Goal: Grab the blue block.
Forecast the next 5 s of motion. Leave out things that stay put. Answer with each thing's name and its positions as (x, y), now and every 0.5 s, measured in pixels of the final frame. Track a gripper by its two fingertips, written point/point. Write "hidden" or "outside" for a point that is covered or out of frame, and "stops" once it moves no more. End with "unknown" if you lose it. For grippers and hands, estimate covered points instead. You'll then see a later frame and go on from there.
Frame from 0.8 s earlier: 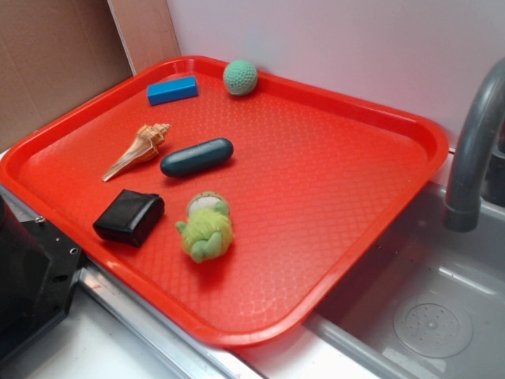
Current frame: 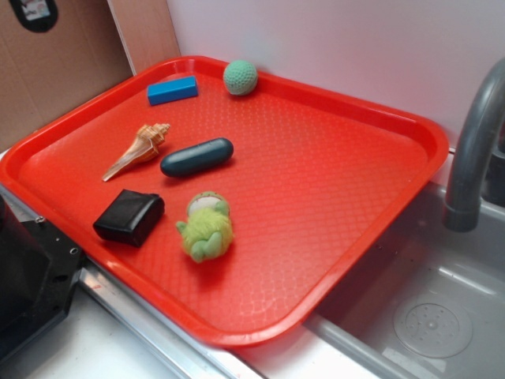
blue rectangular block: (172, 90) (172, 90) (172, 90) (172, 90) (172, 90) (172, 90) (173, 89) (168, 78) (140, 43) (113, 34) (84, 33)
robot's right gripper: outside/(56, 21) (92, 13)/(90, 39) (91, 13)/(89, 39) (128, 23)/(129, 58) (160, 55)/(161, 79) (167, 76)/(171, 98) (184, 86)/(187, 103) (174, 76)/(176, 91) (139, 35)/(147, 49) (121, 36)/(143, 41) (78, 30)/(113, 33)

